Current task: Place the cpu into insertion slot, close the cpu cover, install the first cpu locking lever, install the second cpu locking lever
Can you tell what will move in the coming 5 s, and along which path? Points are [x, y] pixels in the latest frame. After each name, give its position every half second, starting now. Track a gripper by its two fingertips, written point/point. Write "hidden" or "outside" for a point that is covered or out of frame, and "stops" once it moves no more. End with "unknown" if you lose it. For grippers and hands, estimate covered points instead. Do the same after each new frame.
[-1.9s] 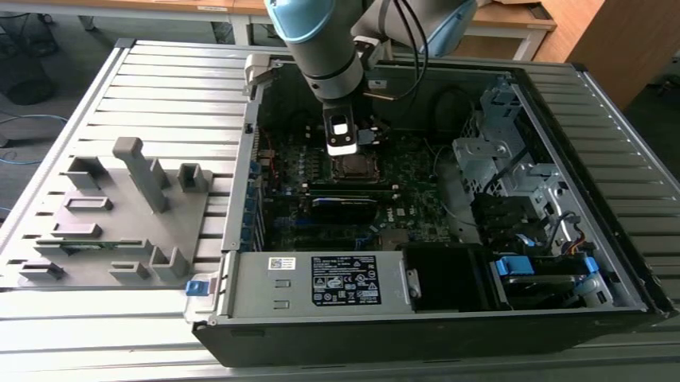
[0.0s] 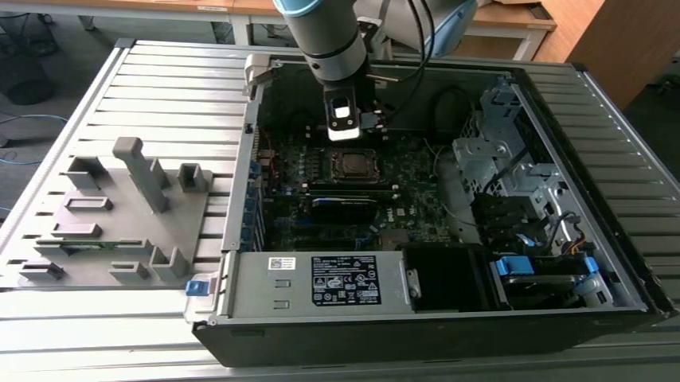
gripper: [372, 135]/[372, 135] [372, 135]/[372, 135] [370, 142]/[369, 142] [368, 144]/[368, 144] [372, 145]/[372, 145] [370, 145]/[370, 145] [365, 146]/[365, 146] [365, 148]/[364, 148] stops

